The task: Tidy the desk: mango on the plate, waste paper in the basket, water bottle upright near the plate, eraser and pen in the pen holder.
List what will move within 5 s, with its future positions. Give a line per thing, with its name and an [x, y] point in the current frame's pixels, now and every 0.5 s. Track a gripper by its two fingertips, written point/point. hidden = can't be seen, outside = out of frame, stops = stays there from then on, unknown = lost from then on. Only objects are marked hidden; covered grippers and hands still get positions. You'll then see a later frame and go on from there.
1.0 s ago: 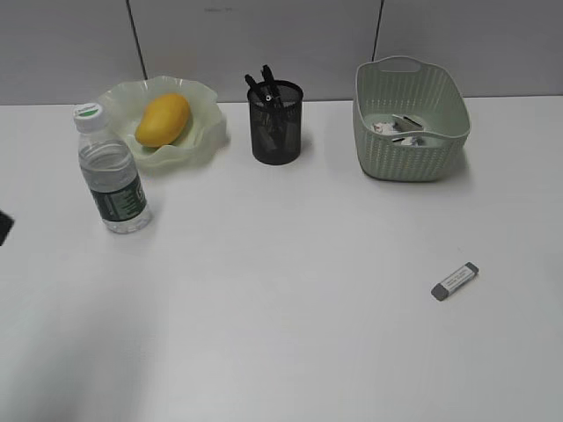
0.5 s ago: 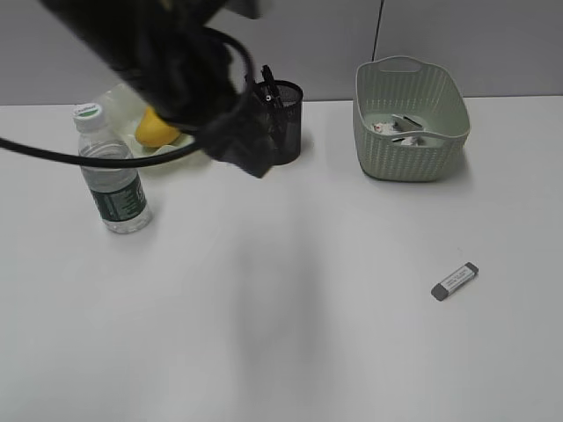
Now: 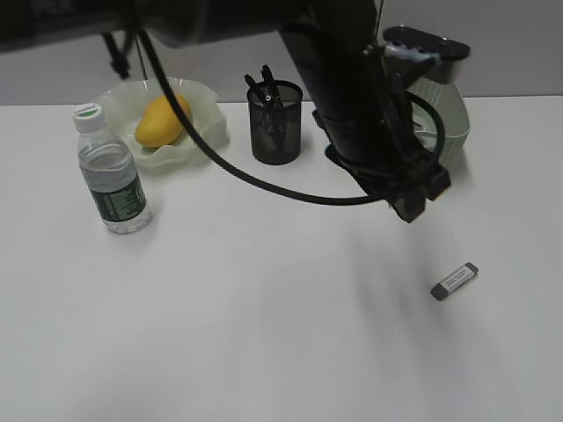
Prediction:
grey and white eraser: [455, 281] [455, 281] [455, 281] [455, 281] [453, 281] [448, 277] [374, 166] [300, 56] hidden [270, 35] [276, 57]
robot's left gripper: [377, 187]/[410, 210] [445, 220]/[479, 246] [460, 219]/[493, 244] [455, 246]/[486, 269] [451, 257]/[479, 280] [455, 270]/[465, 278] [456, 139]/[467, 148] [322, 13]/[333, 18] outside [272, 15]/[281, 17] [301, 54]/[310, 56]

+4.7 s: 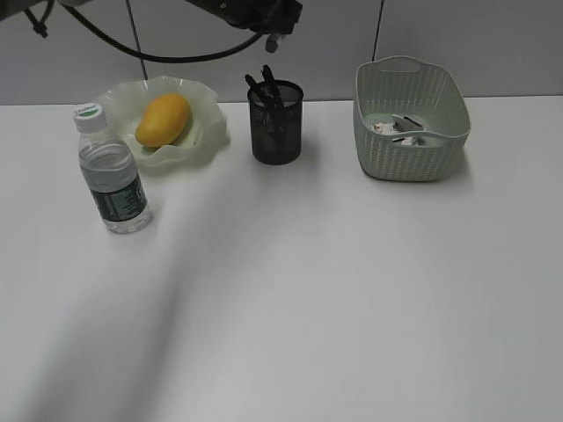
grey and white eraser: [275, 37] [276, 74] [277, 101] [276, 107] hidden hidden hidden hidden hidden hidden hidden
robot's left gripper: [282, 24]/[291, 26] [294, 68]/[302, 71] [283, 76]/[291, 80] [280, 78]/[287, 82] [264, 76]/[289, 90] [255, 14]/[283, 26] outside [12, 1]/[46, 4] outside outside outside

